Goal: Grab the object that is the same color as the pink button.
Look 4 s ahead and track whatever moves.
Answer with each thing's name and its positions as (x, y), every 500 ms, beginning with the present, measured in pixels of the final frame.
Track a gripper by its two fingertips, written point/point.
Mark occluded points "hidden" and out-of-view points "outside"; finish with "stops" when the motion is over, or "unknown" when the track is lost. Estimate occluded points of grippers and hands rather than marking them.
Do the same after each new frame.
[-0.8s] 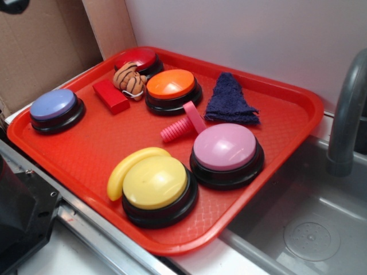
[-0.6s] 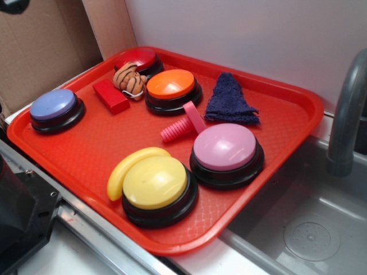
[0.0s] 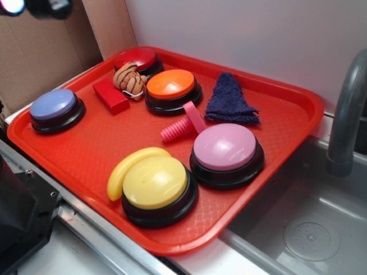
pink plastic toy screw: (185, 123) (185, 123) (185, 123) (185, 123) (189, 124) (194, 125) (192, 119) (181, 103) (156, 75)
black robot gripper: (10, 14)/(49, 16) (79, 39)/(133, 33) (125, 73)/(183, 60) (154, 101)/(206, 86) (169, 112)/(211, 100) (183, 119)/(215, 112) (182, 113)/(209, 107) (170, 95)/(194, 92) (146, 66)/(170, 64)

